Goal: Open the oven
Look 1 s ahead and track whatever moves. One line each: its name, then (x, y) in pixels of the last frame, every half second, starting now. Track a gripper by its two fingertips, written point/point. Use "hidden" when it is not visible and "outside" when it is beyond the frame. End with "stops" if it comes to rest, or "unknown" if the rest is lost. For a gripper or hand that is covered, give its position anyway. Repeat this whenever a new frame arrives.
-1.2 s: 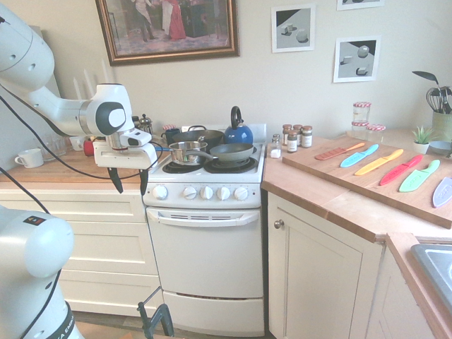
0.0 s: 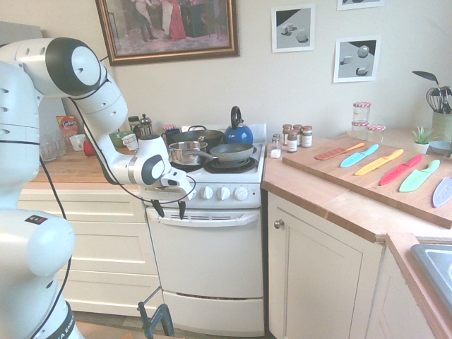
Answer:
robot gripper: (163, 217)/(182, 219) (175, 222)/(193, 224) (186, 229)/(205, 230)

